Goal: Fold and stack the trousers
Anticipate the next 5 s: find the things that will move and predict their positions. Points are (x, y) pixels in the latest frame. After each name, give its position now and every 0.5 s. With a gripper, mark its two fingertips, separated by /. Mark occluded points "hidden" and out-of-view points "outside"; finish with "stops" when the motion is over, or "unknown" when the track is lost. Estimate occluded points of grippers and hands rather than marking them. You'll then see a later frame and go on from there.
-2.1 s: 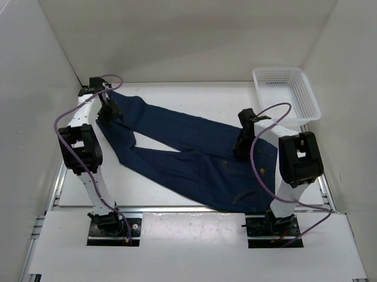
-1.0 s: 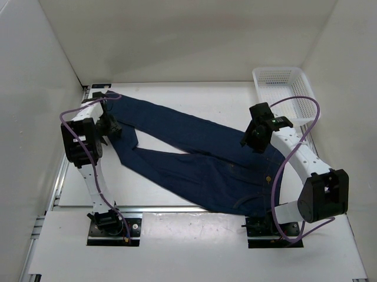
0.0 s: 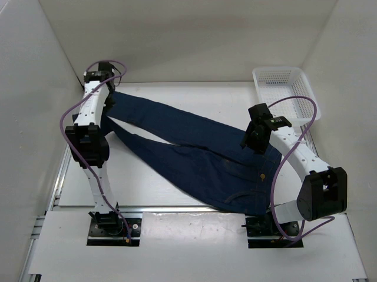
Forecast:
dark blue denim trousers: (198, 155) (194, 156) (189, 156) (186, 155) (185, 155) (188, 149) (190, 144) stops
robot's left gripper: (102, 114)/(102, 114) (68, 140)/(81, 131) (87, 128)/(88, 128) (114, 150)/(116, 150) (118, 146)/(120, 146) (121, 140)/(122, 140) (125, 123)/(128, 122) (98, 134)/(101, 133) (115, 134)/(117, 133) (87, 135)/(92, 131) (90, 148)/(97, 141)
robot's right gripper: (244, 148)/(254, 152) (245, 151)/(255, 155) (245, 153)/(255, 157) (235, 166)/(244, 170) (238, 168)/(245, 174) (245, 156)/(251, 161) (251, 150)/(259, 156) (256, 141)/(266, 148) (253, 164)/(266, 171) (251, 164)/(265, 171) (250, 160)/(264, 167)

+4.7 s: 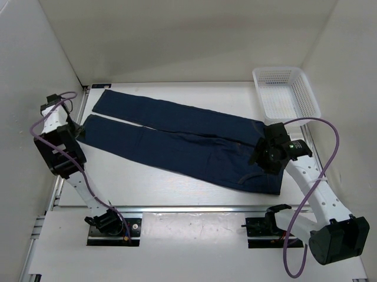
dark blue denim trousers: (190, 143) (190, 143) (191, 143) (192, 143) (193, 143) (194, 142) (195, 140) (192, 137) (200, 135) (201, 134) (201, 132)
robot's left gripper: (80, 145)/(84, 140) (92, 146)/(96, 141) (94, 141)/(94, 141) (93, 131)/(93, 131) (93, 131)/(93, 131) (90, 125)/(90, 125) (82, 128)/(82, 128) (80, 117)/(80, 117) (94, 99)/(94, 99) (99, 96)/(99, 96) (101, 92)/(101, 92)
robot's right gripper: (250, 163)/(264, 170) (249, 160)/(263, 167) (245, 184)/(254, 191) (246, 190)/(252, 199) (249, 187)/(254, 195) (261, 182)/(261, 182) (269, 183)/(269, 183) (276, 170)/(276, 170) (273, 148)/(273, 148) (273, 134)/(273, 134) (272, 131)/(272, 131)

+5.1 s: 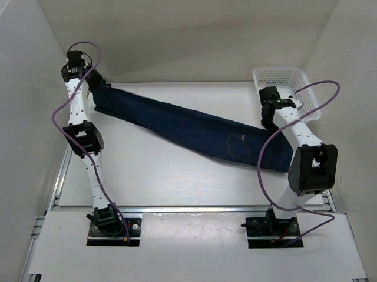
dark blue denim trousers: (200, 131) (200, 132) (201, 133) (201, 133) (201, 133) (201, 131) (200, 123) (201, 143) (201, 152) stops
robot's left gripper: (99, 89)/(105, 83) (105, 90)/(115, 82) (95, 118)/(104, 111) (103, 118)/(112, 109) (114, 110)/(114, 110) (111, 115)/(111, 115) (109, 105)/(109, 105) (95, 128)/(104, 120) (95, 117)/(95, 117) (114, 121)/(122, 116) (116, 125)/(120, 123)
robot's right gripper: (273, 130)/(274, 131) (271, 125)/(284, 136) (253, 164)/(263, 174) (256, 164)/(264, 175) (259, 162)/(266, 174) (263, 163)/(267, 173) (281, 141)/(281, 141) (277, 161)/(284, 174) (291, 145)/(299, 159) (286, 147)/(295, 160) (283, 146)/(293, 159)

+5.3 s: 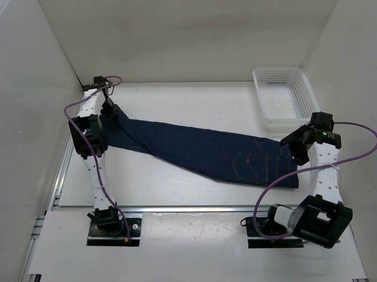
robot's left gripper: (117, 123)/(117, 123) (114, 121)/(117, 119) (116, 125)/(122, 122) (121, 123)/(121, 123) (121, 122)/(121, 122) (119, 120)/(121, 119) (120, 118)/(121, 118) (118, 115)/(118, 115) (104, 130)/(104, 130) (91, 123)/(98, 118) (86, 132)/(91, 128)

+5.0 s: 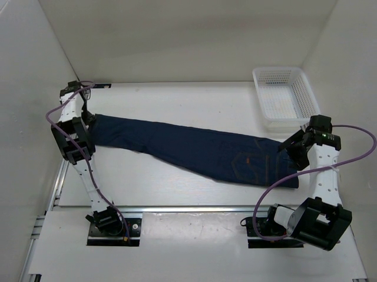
dark blue denim trousers: (203, 152) (203, 152) (203, 152) (194, 152) (193, 152) (193, 152) (193, 151) (186, 150) (197, 153) stops
robot's left gripper: (85, 133)/(91, 129) (92, 134)/(93, 134) (89, 129)/(89, 129) (71, 124)/(82, 113) (82, 143)/(92, 134) (88, 136)/(88, 136) (87, 136)/(87, 136) (79, 110)/(79, 110) (143, 109)/(143, 109) (176, 144)/(190, 143) (184, 152)/(199, 156)

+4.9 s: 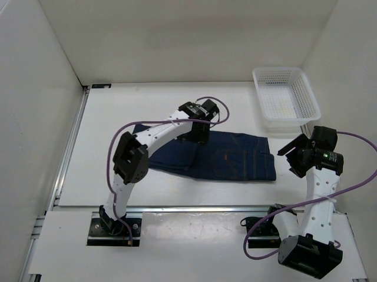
dark blue denim trousers: (199, 155) (198, 155) (197, 155) (197, 155) (197, 155) (197, 155) (197, 155) (194, 153) (176, 145) (178, 144) (190, 147)
robot's left gripper: (183, 143)/(200, 145) (186, 161)/(192, 164) (186, 159)/(186, 159) (188, 143)/(188, 143) (167, 134)/(172, 133) (116, 140)/(133, 134) (121, 140)/(138, 136) (131, 143)/(131, 143) (116, 111)/(116, 111) (163, 112)/(163, 112) (202, 123)/(202, 123)

